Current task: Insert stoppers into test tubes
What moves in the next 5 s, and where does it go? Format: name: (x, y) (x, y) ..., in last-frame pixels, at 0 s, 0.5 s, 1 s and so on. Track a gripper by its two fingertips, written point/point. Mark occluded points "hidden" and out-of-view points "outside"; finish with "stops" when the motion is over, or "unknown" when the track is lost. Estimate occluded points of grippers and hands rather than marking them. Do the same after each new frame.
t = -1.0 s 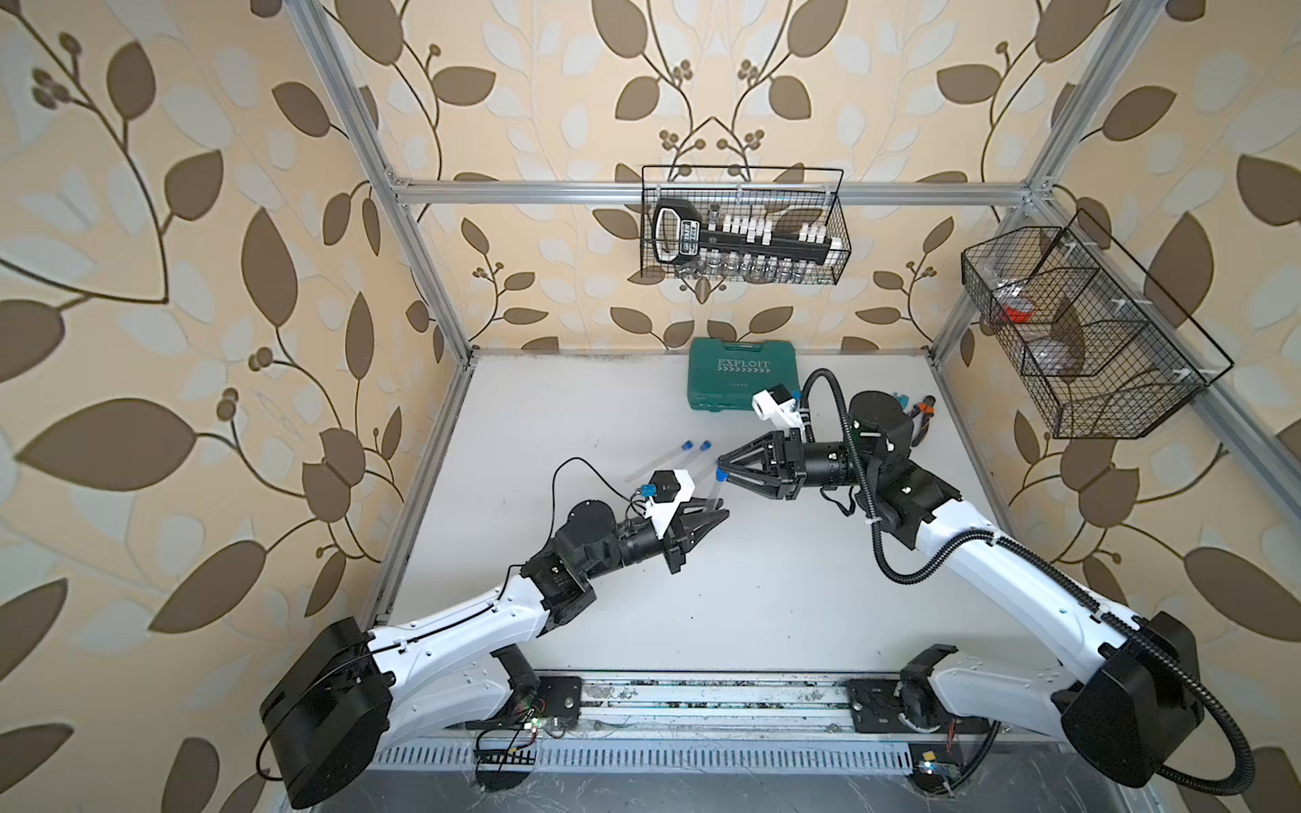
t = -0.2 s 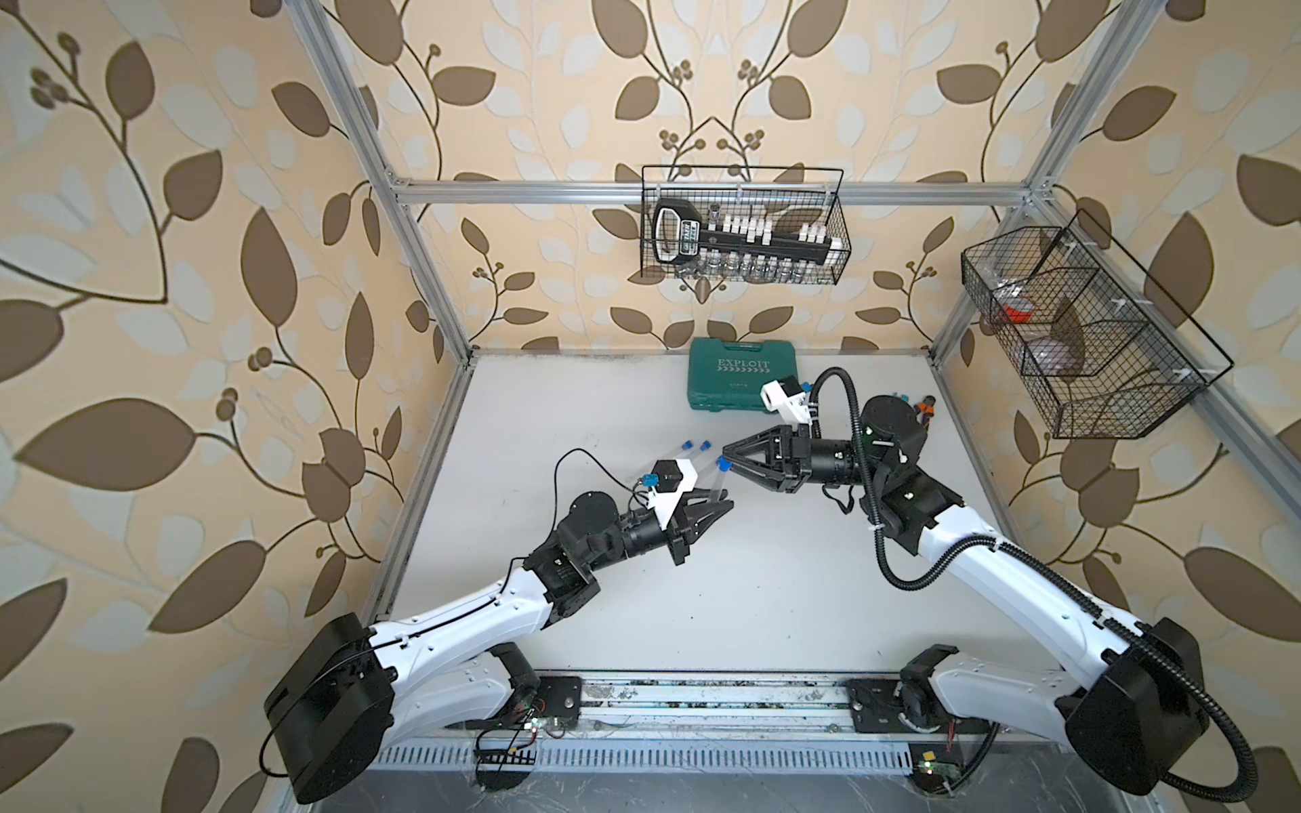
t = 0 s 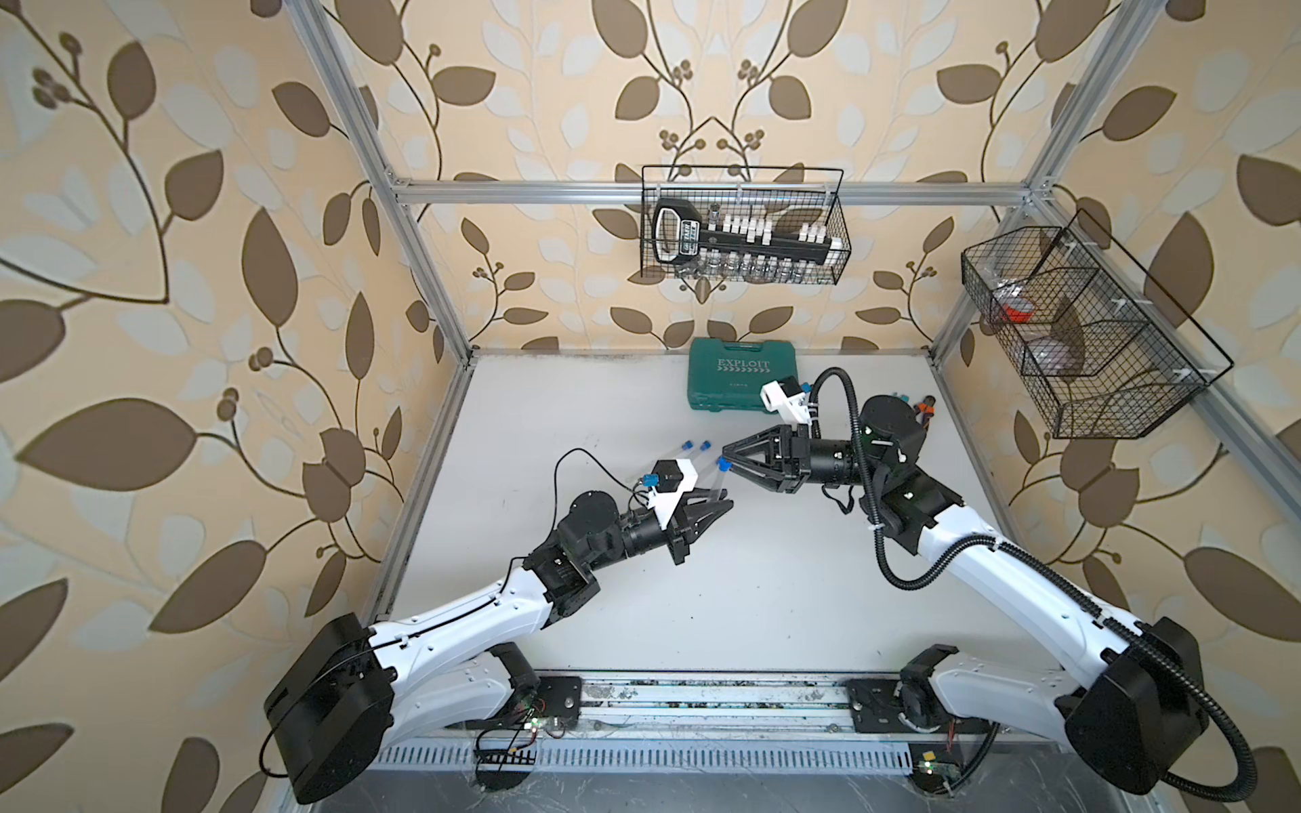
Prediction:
blue stopper: (726, 465) (734, 474) (740, 494) stops
robot's left gripper: (727, 492)/(731, 498) (719, 505)/(723, 511) (702, 518)/(705, 524) (703, 520)/(706, 525) (704, 518)/(707, 522) (705, 515)/(709, 521) (705, 510)/(711, 518) (704, 497)/(718, 514) (651, 420)/(678, 437) (511, 450)/(555, 447) (521, 461)/(563, 459)
robot's right gripper: (722, 455)/(721, 464) (755, 401)/(750, 409) (806, 464)/(834, 477) (810, 465)/(839, 476) (814, 464)/(844, 474) (814, 465)/(844, 475) (814, 465)/(844, 475) (815, 470)/(845, 480) (833, 456)/(868, 465) (864, 454)/(905, 462) (852, 468)/(892, 471)

